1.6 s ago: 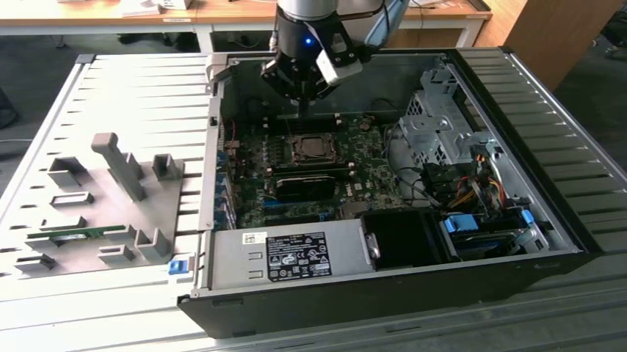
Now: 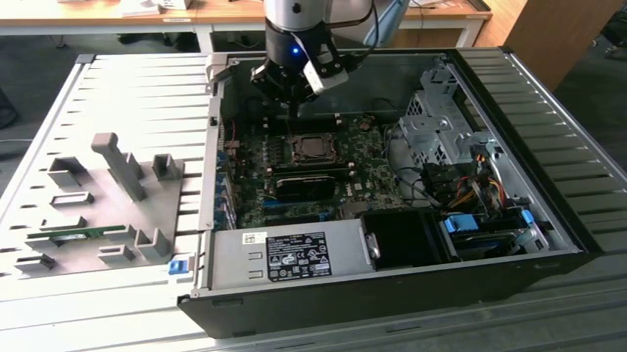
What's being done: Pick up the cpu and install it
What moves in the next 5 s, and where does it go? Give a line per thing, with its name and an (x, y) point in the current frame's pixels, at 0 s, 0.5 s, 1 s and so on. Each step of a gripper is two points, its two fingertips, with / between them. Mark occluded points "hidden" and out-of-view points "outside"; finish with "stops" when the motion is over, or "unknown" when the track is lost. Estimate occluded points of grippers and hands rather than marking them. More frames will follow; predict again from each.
gripper: (294, 125)/(293, 125) (292, 126)/(291, 126) (291, 127)/(291, 127) (291, 128)/(290, 128) (289, 129)/(288, 129) (287, 130)/(287, 130) (287, 131)/(287, 131) (287, 132)/(286, 132) stops

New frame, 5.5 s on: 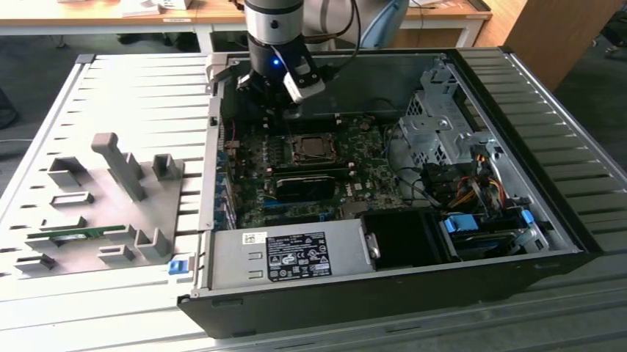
metal CPU socket lever: (288, 127) (288, 127) (290, 127) (296, 127) (301, 128) (307, 128) stops
gripper: (279, 130)/(279, 130) (278, 128)/(278, 128) (278, 126)/(277, 126) (280, 126)/(280, 126) (287, 125)/(286, 125) (294, 125)/(294, 125) (294, 123)/(294, 123) (294, 124)/(294, 124) (295, 126)/(295, 126) (300, 127)/(300, 127) (302, 128)/(302, 128)

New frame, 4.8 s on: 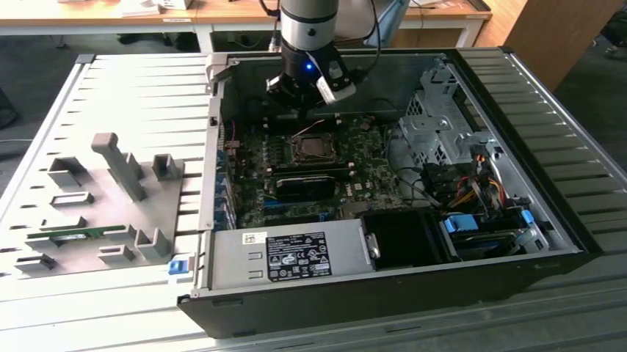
gripper: (302, 128)/(302, 128) (302, 130)/(302, 130) (303, 131)/(303, 131) (304, 130)/(303, 131) (306, 131)/(305, 131) (308, 131)/(307, 131) (309, 131)/(309, 131) (310, 132)/(310, 132) (312, 132)/(312, 132) stops

